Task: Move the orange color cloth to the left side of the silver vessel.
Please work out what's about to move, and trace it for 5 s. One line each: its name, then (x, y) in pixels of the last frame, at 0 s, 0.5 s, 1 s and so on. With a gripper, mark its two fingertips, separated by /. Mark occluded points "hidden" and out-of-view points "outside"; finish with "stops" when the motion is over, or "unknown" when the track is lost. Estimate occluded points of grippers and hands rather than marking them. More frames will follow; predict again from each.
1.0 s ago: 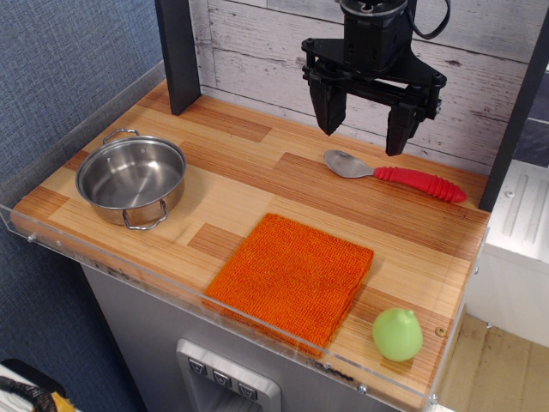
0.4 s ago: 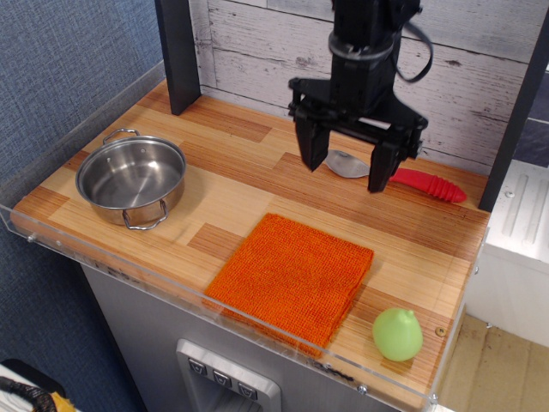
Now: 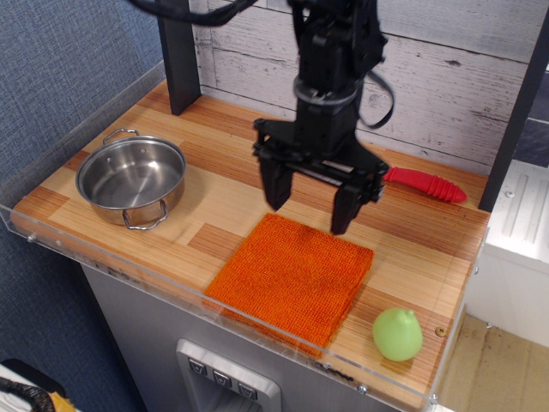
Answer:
orange cloth: (291, 280) (291, 280) (291, 278) (291, 277) (289, 267) (286, 253) (277, 229) (270, 214) (258, 197) (250, 179) (244, 161)
black robot gripper: (275, 210)/(337, 234) (265, 257)/(326, 284) (262, 278)/(321, 304) (262, 280)/(322, 297) (262, 276)/(326, 278) (262, 265)/(324, 260) (255, 241)/(313, 236) (247, 226)/(304, 220) (236, 209)/(292, 203) (229, 191)/(283, 184) (224, 173)/(276, 167)

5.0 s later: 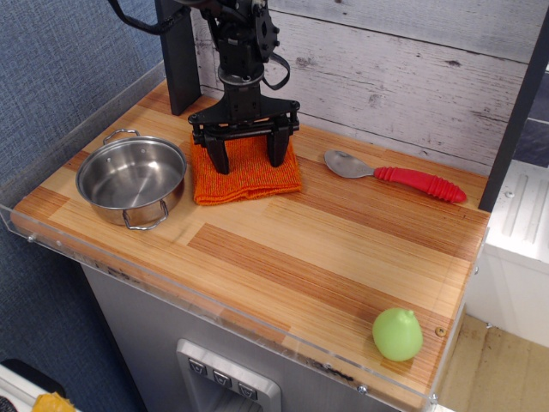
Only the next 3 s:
orange cloth: (244, 161) (242, 157) (242, 155) (239, 155) (232, 155) stops
black robot gripper: (224, 173)/(276, 167) (222, 168)/(274, 161) (221, 166)/(274, 159) (218, 166)/(271, 160) (207, 154)/(260, 147) (197, 130)/(253, 123) (196, 115)/(255, 109)

